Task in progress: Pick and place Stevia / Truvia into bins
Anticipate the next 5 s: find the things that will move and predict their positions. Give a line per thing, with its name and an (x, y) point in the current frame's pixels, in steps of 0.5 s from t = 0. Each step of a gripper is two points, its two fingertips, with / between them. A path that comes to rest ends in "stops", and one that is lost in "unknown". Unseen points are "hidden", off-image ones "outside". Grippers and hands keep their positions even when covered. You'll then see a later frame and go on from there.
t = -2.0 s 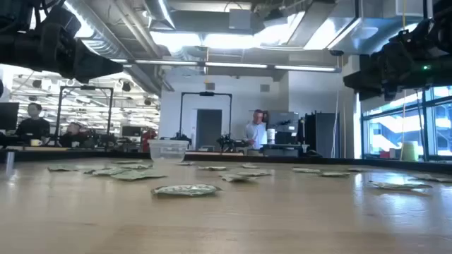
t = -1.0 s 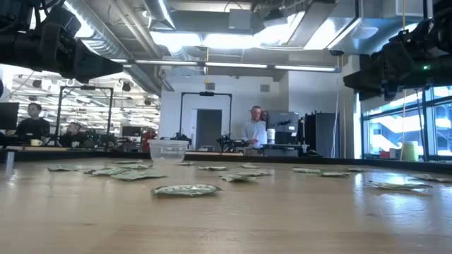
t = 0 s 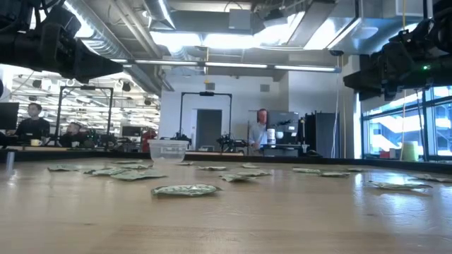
green and white sweetener packet: (128, 162) (128, 162) (128, 162) (128, 162) (128, 162) (128, 162) (128, 162) (128, 161) (129, 160) (131, 157) (136, 150)
robot's left gripper: (123, 70)/(123, 70) (123, 71)/(123, 70) (123, 70)/(123, 70) (124, 72)/(123, 69) (125, 98)/(128, 93) (123, 126)/(130, 123) (131, 150)/(140, 150) (123, 163)/(132, 165) (124, 164)/(131, 166) (129, 157)/(133, 157) (134, 153)/(134, 153)
robot's right gripper: (344, 80)/(345, 83) (344, 80)/(345, 83) (344, 78)/(345, 83) (344, 66)/(345, 72) (345, 63)/(346, 69) stops

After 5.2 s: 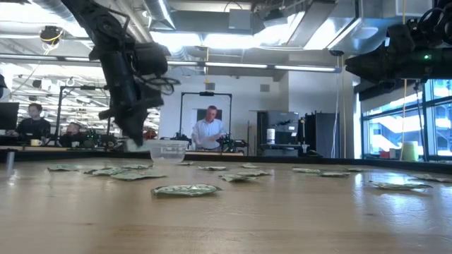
green and white sweetener packet: (138, 146) (151, 143) (163, 140) (166, 143) (167, 148) stops
green and white sweetener packet: (184, 164) (184, 164) (184, 164) (184, 164) (184, 164) (185, 164) (186, 163) (188, 163) (188, 162) (191, 151) (190, 132)
robot's left gripper: (141, 144)/(141, 144) (171, 124)/(171, 124) (169, 139)/(169, 139) (167, 140)/(169, 139) (184, 119)/(186, 119) (198, 123)/(199, 122) (192, 150)/(194, 153) (191, 164)/(194, 167) (190, 168)/(191, 169) (192, 165)/(192, 165) (202, 126)/(202, 126)

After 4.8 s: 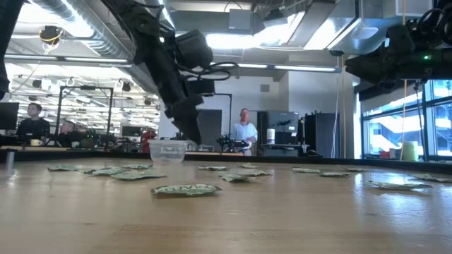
green and white sweetener packet: (193, 143) (186, 117) (168, 137) (168, 141) (169, 149) (169, 152) stops
green and white sweetener packet: (135, 167) (135, 167) (135, 167) (135, 167) (135, 167) (136, 166) (139, 166) (141, 163) (148, 147) (173, 117) (170, 137)
robot's left gripper: (199, 143)/(199, 143) (190, 118)/(190, 118) (171, 137)/(171, 137) (171, 140)/(172, 140) (182, 117)/(184, 116) (159, 133)/(156, 132) (152, 167)/(148, 169) (148, 172)/(147, 172) (159, 146)/(159, 146) (180, 115)/(180, 115) (173, 140)/(173, 140)

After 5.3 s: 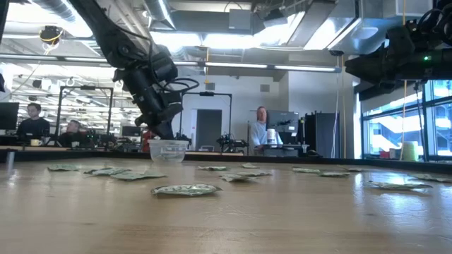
green and white sweetener packet: (212, 168) (212, 168) (212, 168) (212, 168) (213, 167) (208, 155) (187, 114) (179, 128) (172, 142) (167, 151) (167, 152)
robot's left gripper: (173, 143)/(173, 143) (173, 140)/(176, 140) (208, 114)/(209, 112) (210, 152)/(209, 152) (204, 170)/(203, 171) (201, 160)/(201, 160) (176, 110)/(176, 110) (162, 132)/(162, 132) (164, 146)/(164, 146) (166, 132)/(168, 133) (148, 103)/(149, 102)

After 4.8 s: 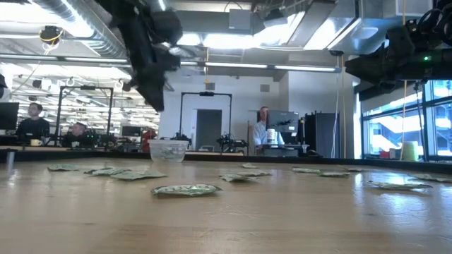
green and white sweetener packet: (64, 168) (64, 168) (64, 168) (65, 167) (71, 165) (77, 163) (151, 128) (167, 124) (166, 136) (166, 146) (167, 150)
robot's left gripper: (159, 110)/(161, 110) (121, 104)/(123, 103) (83, 131)/(85, 132) (58, 167)/(60, 168) (54, 170)/(56, 171) (75, 162)/(75, 162) (149, 128)/(149, 128) (166, 121)/(167, 121) (163, 138)/(163, 138) (159, 138)/(161, 138) (188, 118)/(189, 118)

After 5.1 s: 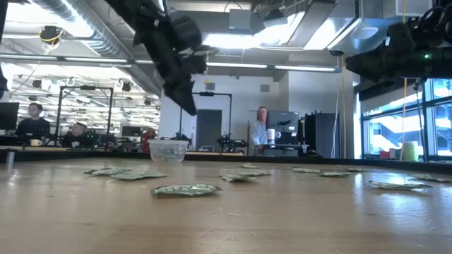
green and white sweetener packet: (107, 171) (107, 171) (107, 171) (108, 171) (111, 168) (136, 152) (169, 132) (170, 136) (168, 145) stops
robot's left gripper: (194, 115)/(195, 114) (163, 116)/(161, 115) (136, 139)/(130, 137) (116, 178)/(109, 180) (117, 171)/(115, 171) (147, 144)/(147, 144) (173, 125)/(173, 125) (171, 135)/(171, 135) (169, 135)/(171, 136) (212, 90)/(214, 87) (237, 123)/(237, 123)
robot's right gripper: (345, 61)/(346, 66) (344, 76)/(345, 81) stops

